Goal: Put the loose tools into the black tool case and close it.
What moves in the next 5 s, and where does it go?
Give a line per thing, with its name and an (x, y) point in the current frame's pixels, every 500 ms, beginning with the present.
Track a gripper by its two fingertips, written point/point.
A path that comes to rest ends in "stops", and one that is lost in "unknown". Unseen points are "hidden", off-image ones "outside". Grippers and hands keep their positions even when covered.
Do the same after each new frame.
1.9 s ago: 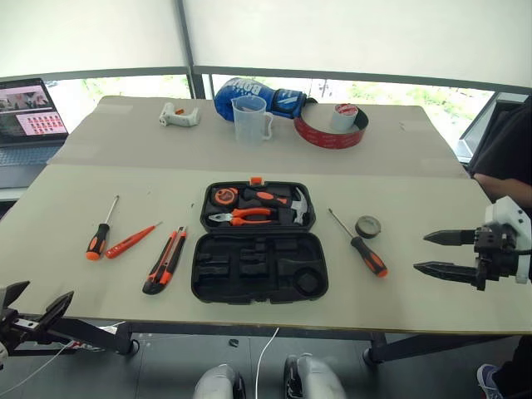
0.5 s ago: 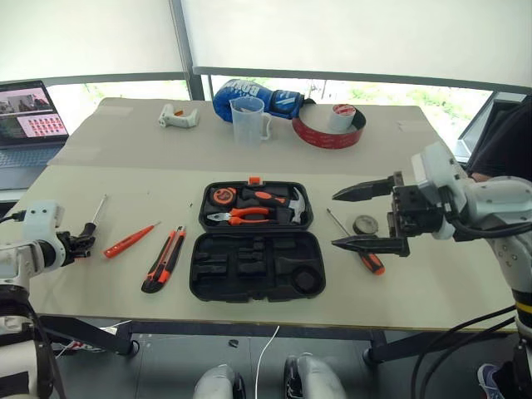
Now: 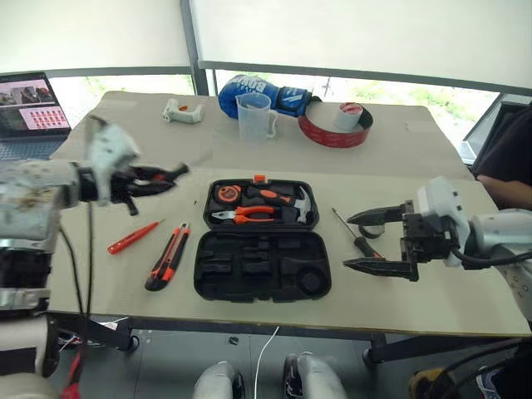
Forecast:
black and orange flathead screwdriver: (170, 174) (223, 211) (247, 230) (248, 236) (248, 241) stops
black and orange Phillips screwdriver: (364, 248) (364, 248) (364, 248) (364, 248) (364, 248) (364, 248) (364, 248) (364, 247) (356, 243) (294, 227) (290, 236)
left gripper: (172, 172)/(176, 185) (215, 206)/(214, 219) (236, 222)/(232, 237) (239, 221)/(234, 243) (242, 221)/(236, 247) (248, 232)/(244, 245) (256, 233)/(252, 243) (258, 198)/(255, 238) (248, 206)/(246, 246) (211, 231)/(207, 272) (211, 228)/(208, 269)
right gripper: (347, 220)/(343, 263) (351, 225)/(341, 268) (353, 229)/(340, 270) (352, 230)/(337, 271) (350, 231)/(336, 271) (350, 231)/(335, 270) (361, 237)/(343, 270) (387, 251)/(362, 266) (371, 249)/(358, 257) (307, 221)/(308, 239) (300, 223)/(301, 247)

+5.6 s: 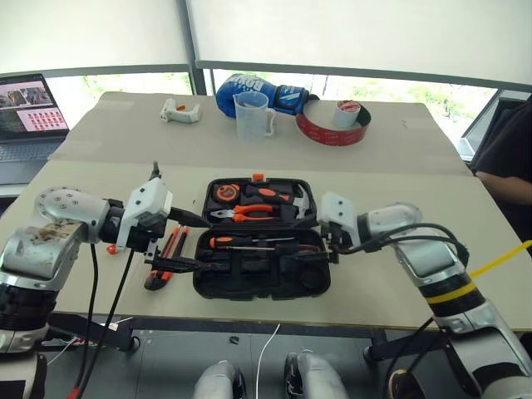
orange voltage tester pen: (132, 239) (132, 239) hidden (132, 239) (132, 239) (139, 231) (185, 214) (239, 254) (235, 259) stops
left gripper: (211, 225)/(209, 267) (214, 224)/(213, 265) (199, 229)/(204, 266) (60, 271)/(91, 290) (105, 243)/(124, 260) (141, 223)/(148, 235) (187, 207)/(189, 218) (238, 246)/(235, 257) (237, 249)/(233, 262) (239, 241)/(235, 259) (242, 247)/(240, 251)
right gripper: (291, 226)/(293, 257) (276, 244)/(277, 250) (271, 246)/(272, 252) (279, 209)/(278, 253) (294, 219)/(290, 264) (309, 229)/(302, 273) (328, 245)/(319, 291) (327, 244)/(317, 289) (327, 244)/(316, 287) (326, 244)/(315, 287) (325, 242)/(313, 284)

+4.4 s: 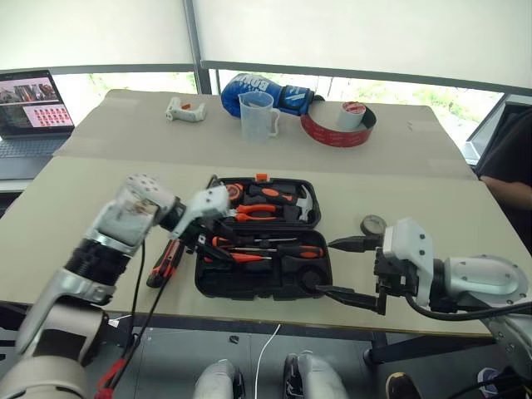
orange and black utility knife: (167, 259) (167, 259) (167, 259) (167, 259) (167, 259) (167, 259) (167, 259) (167, 259) (170, 244) (212, 260) (249, 277)
left gripper: (239, 239)/(234, 261) (241, 247)/(239, 251) (245, 249)/(244, 253) (242, 254)/(240, 259) (239, 254)/(236, 259) (146, 243)/(163, 259) (123, 257)/(150, 273) (152, 250)/(176, 265) (165, 236)/(180, 252) (205, 250)/(207, 271) (242, 264)/(238, 288)
right gripper: (327, 244)/(315, 288) (325, 242)/(313, 284) (326, 240)/(313, 281) (326, 239)/(314, 279) (326, 235)/(313, 275) (302, 232)/(298, 274) (289, 235)/(290, 277) (289, 241)/(288, 286) (297, 248)/(296, 293) (304, 253)/(301, 299) (311, 255)/(303, 302)

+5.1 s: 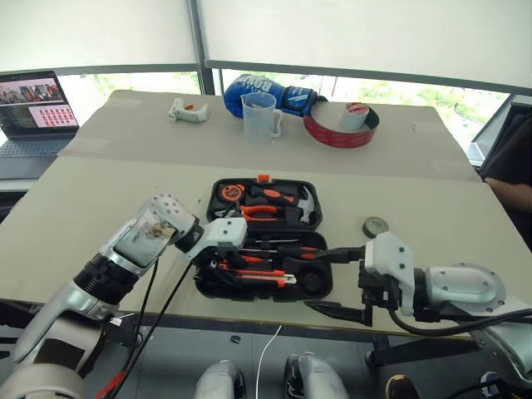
black electrical tape roll: (373, 226) (373, 226) (373, 226) (373, 226) (373, 226) (373, 226) (373, 226) (372, 224) (333, 239) (318, 269) (313, 279)
left gripper: (246, 265)/(242, 288) (238, 271)/(234, 296) (246, 268)/(236, 301) (247, 274)/(240, 292) (248, 280)/(244, 285) (213, 222)/(213, 254) (230, 199)/(231, 238) (234, 199)/(235, 239) (241, 222)/(232, 264) (243, 232)/(233, 276) (232, 225)/(226, 267)
right gripper: (313, 255)/(303, 303) (313, 249)/(303, 293) (312, 249)/(302, 293) (313, 249)/(303, 293) (314, 251)/(303, 294) (371, 243)/(355, 277) (372, 219)/(357, 245) (365, 225)/(354, 239) (327, 242)/(323, 250) (315, 274)/(309, 285) (312, 256)/(313, 282)

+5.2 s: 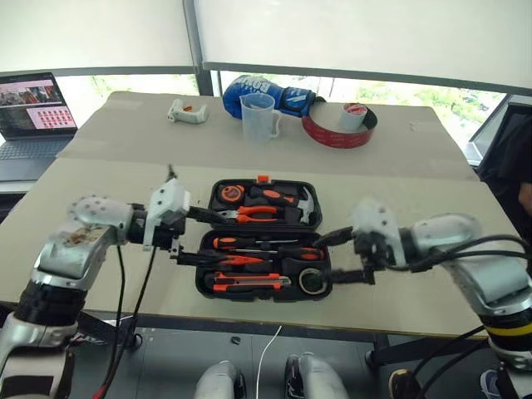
black and orange flathead screwdriver: (247, 243) (247, 243) (247, 247) (246, 254) (245, 255) (243, 255) (243, 249) (245, 237) (247, 233) (248, 232) hidden
black and orange Phillips screwdriver: (288, 253) (288, 253) (288, 258) (288, 267) (287, 267) (285, 267) (285, 259) (285, 246) (286, 245) (287, 244) hidden
orange voltage tester pen: (237, 260) (237, 260) (236, 265) (235, 273) (234, 273) (232, 274) (232, 265) (234, 251) (236, 249) (238, 248) hidden
orange and black utility knife: (250, 283) (250, 283) (248, 288) (245, 297) (244, 298) (242, 299) (243, 286) (244, 269) (245, 271) (242, 271) (235, 273)
black electrical tape roll: (313, 281) (314, 283) (314, 289) (313, 299) (312, 300) (310, 299) (310, 285) (310, 269) (308, 273) (305, 276) (299, 282)
black tool case: (264, 242) (264, 242) (264, 247) (264, 255) (263, 256) (261, 255) (261, 242) (263, 222) (264, 219) (262, 232) (260, 255)
left gripper: (227, 220)/(223, 261) (190, 239)/(193, 248) (199, 254)/(199, 259) (189, 242)/(197, 250) (194, 211)/(206, 222) (214, 210)/(214, 216) (209, 201)/(209, 206) (208, 188)/(207, 193) (207, 181)/(206, 186) (185, 196)/(191, 202) (153, 210)/(168, 222)
right gripper: (312, 244)/(317, 277) (336, 244)/(334, 250) (332, 261)/(331, 267) (338, 251)/(332, 262) (332, 221)/(323, 234) (313, 217)/(312, 222) (317, 205)/(317, 210) (320, 194)/(321, 198) (326, 192)/(326, 197) (336, 210)/(331, 218) (345, 274)/(338, 284)

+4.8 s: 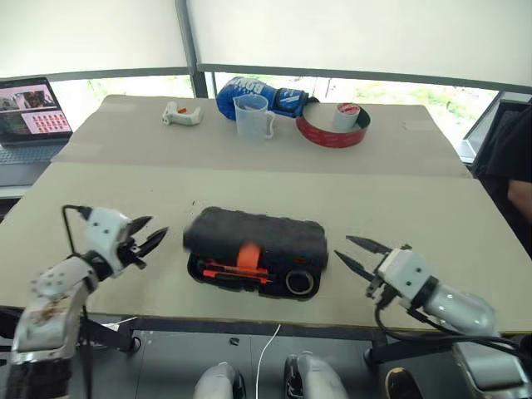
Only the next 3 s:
black tool case: (255, 253) (268, 259) (260, 254) (273, 258) (271, 258) stops
left gripper: (152, 217)/(169, 227) (155, 199)/(167, 214) (229, 211)/(229, 214) (224, 223)/(224, 226) (239, 228)/(238, 232) (254, 233)/(252, 237) (265, 238)/(263, 242)
right gripper: (346, 237)/(334, 250) (345, 330)/(344, 334) (306, 286)/(306, 290) (336, 259)/(335, 262) (325, 266)/(324, 269) (313, 273)/(312, 277) (303, 275)/(302, 279)

